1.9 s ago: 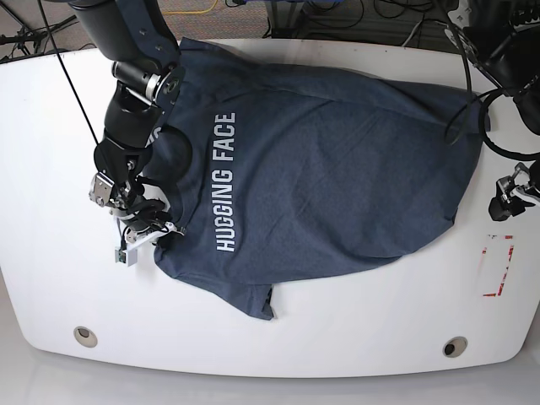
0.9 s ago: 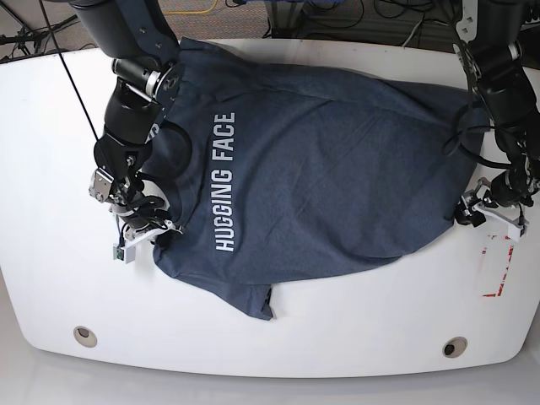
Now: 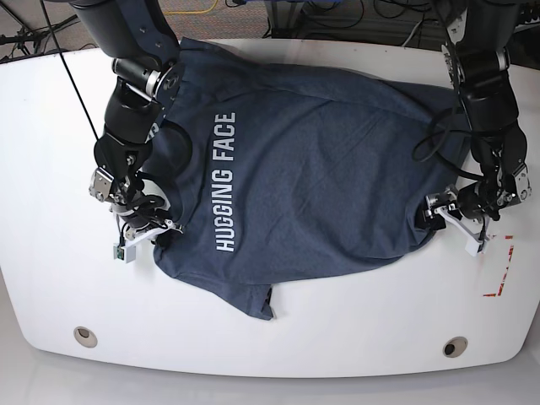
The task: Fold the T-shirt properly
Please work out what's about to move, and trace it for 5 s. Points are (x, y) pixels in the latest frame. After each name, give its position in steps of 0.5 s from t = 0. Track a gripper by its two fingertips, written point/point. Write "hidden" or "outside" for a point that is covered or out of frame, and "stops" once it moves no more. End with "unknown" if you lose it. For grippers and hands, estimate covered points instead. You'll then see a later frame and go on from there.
navy blue T-shirt: (301, 171) (301, 171) (300, 167) (300, 192) (300, 238) (300, 285) (295, 359) (295, 341) (282, 255) (278, 211) (281, 198)
robot's left gripper: (447, 223)/(421, 229) (434, 220)/(425, 222) (433, 218)/(431, 218) (454, 251)/(451, 251) (457, 262)/(454, 261) (481, 344)/(478, 343) outside (523, 393)/(520, 393) (463, 264)/(460, 263) (446, 183)/(444, 182) (454, 164)/(451, 163)
robot's right gripper: (163, 243)/(161, 243) (162, 242)/(161, 242) (162, 241)/(160, 241) (141, 237)/(139, 237) (111, 250)/(109, 250) (94, 326)/(92, 326) outside (35, 381)/(33, 381) (99, 240)/(97, 241) (122, 162)/(120, 163) (127, 140)/(125, 140)

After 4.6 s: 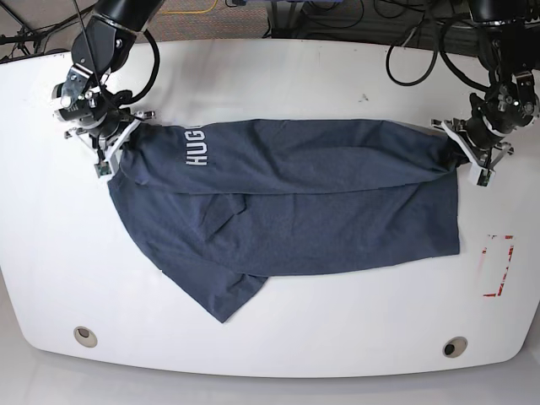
navy blue T-shirt: (278, 205) (281, 196) (283, 192) (283, 192) (283, 192) (283, 192) (284, 192) (285, 193) (287, 194) (287, 195) (290, 199)
robot's left gripper: (447, 175)/(445, 174) (456, 163)/(450, 161) (464, 168)/(439, 151) (488, 182)/(461, 164) (481, 172)/(455, 157) (473, 143)/(448, 133) (479, 139)/(455, 130) (476, 168)/(449, 153) (476, 146)/(450, 134) (473, 139)/(449, 129) (465, 144)/(462, 143)
robot's right gripper: (127, 152)/(125, 152) (127, 140)/(125, 141) (135, 141)/(104, 147) (143, 158)/(108, 165) (152, 184)/(116, 191) (156, 188)/(121, 195) (137, 144)/(102, 151) (139, 129)/(105, 134) (148, 137)/(116, 140) (148, 137)/(116, 140) (147, 137)/(123, 140)

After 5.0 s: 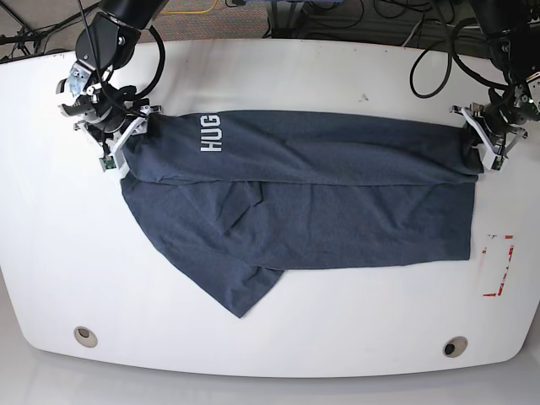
navy blue T-shirt: (290, 199) (288, 182) (286, 165) (286, 152) (288, 142) (289, 138) (288, 138) (288, 141) (256, 136) stops
robot's left gripper: (465, 144)/(462, 143) (466, 122)/(462, 121) (472, 108)/(468, 106) (471, 94)/(467, 91) (489, 103)/(466, 86) (494, 128)/(470, 111) (466, 104)/(456, 99) (476, 97)/(469, 93) (480, 97)/(473, 94) (475, 110)/(468, 106) (459, 117)/(452, 113)
robot's right gripper: (147, 137)/(123, 140) (133, 123)/(125, 124) (122, 98)/(113, 100) (123, 87)/(105, 92) (143, 87)/(97, 99) (158, 107)/(112, 117) (181, 109)/(165, 113) (158, 106)/(150, 107) (121, 105)/(113, 107) (139, 114)/(130, 117) (164, 149)/(133, 158)

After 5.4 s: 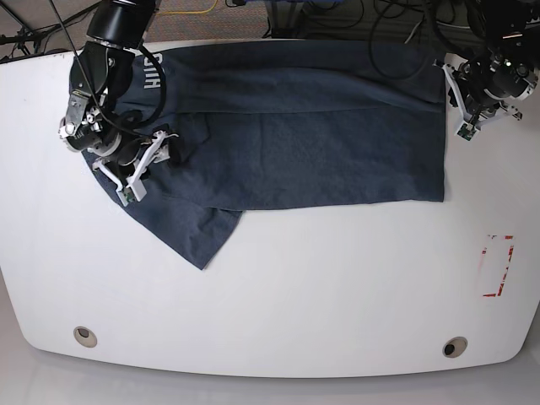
navy blue T-shirt: (255, 136) (255, 136) (255, 136) (255, 137) (255, 137) (255, 142) (255, 145) (255, 146) (255, 146) (255, 146) (257, 151)
robot's left gripper: (460, 114)/(453, 109) (458, 113)/(451, 108) (429, 110)/(423, 105) (429, 108)/(423, 103) (436, 109)/(429, 105) (436, 109)/(429, 104) (439, 109)/(432, 105) (443, 114)/(436, 109) (441, 127)/(434, 122) (430, 111)/(423, 107) (435, 107)/(428, 103)
robot's right gripper: (174, 169)/(148, 178) (171, 162)/(154, 166) (162, 167)/(160, 167) (155, 186)/(153, 187) (155, 204)/(153, 205) (156, 212)/(155, 212) (171, 211)/(148, 216) (144, 216)/(110, 224) (115, 179)/(104, 183) (107, 133)/(100, 135) (111, 111)/(104, 113)

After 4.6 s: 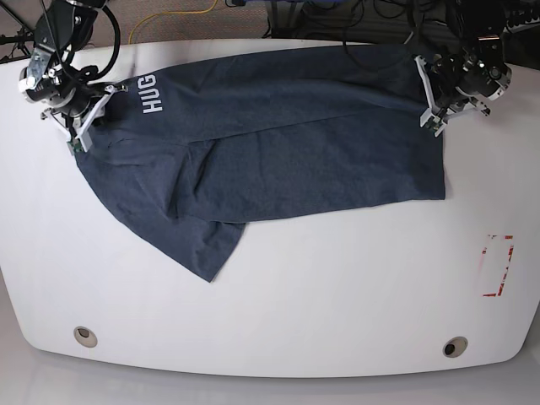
navy blue T-shirt: (255, 146) (257, 152) (270, 144) (283, 134) stops
robot's left gripper: (429, 105)/(423, 100) (435, 111)/(429, 107) (453, 113)/(447, 108) (465, 115)/(459, 110) (471, 134)/(464, 129) (466, 149)/(460, 144) (466, 145)/(460, 140) (468, 159)/(462, 154) (491, 179)/(480, 172) (525, 186)/(498, 180) (497, 192)/(471, 189)
robot's right gripper: (108, 126)/(101, 128) (113, 110)/(106, 112) (131, 88)/(123, 89) (132, 90)/(124, 92) (136, 141)/(105, 147) (150, 184)/(122, 185) (162, 198)/(136, 197) (177, 207)/(152, 209) (184, 208)/(170, 210) (173, 208)/(168, 208) (173, 207)/(168, 208)

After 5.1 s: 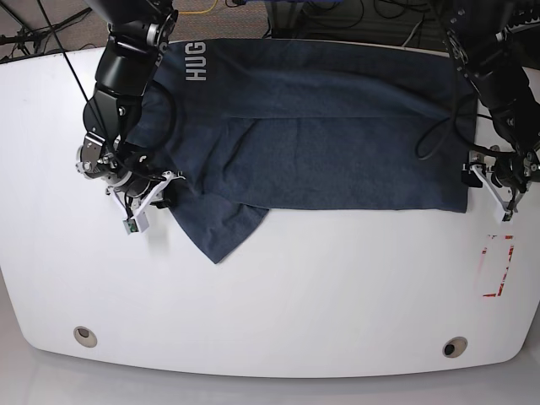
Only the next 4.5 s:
navy blue T-shirt: (284, 134) (284, 134) (284, 134) (283, 135) (283, 141) (283, 142) (283, 130) (280, 114) (277, 99) (275, 89)
robot's left gripper: (493, 190)/(467, 188) (474, 203)/(450, 201) (463, 210)/(442, 209) (450, 209)/(448, 209) (456, 216)/(455, 216) (458, 216)/(457, 215) (461, 195)/(460, 195) (461, 155)/(459, 154) (458, 127)/(456, 126) (458, 126)/(446, 119)
robot's right gripper: (173, 207)/(168, 208) (174, 207)/(169, 208) (174, 207)/(169, 208) (172, 210)/(171, 210) (150, 223)/(150, 223) (138, 216)/(138, 216) (127, 196)/(126, 197) (120, 158)/(119, 158) (122, 118)/(121, 118) (131, 104)/(116, 107)

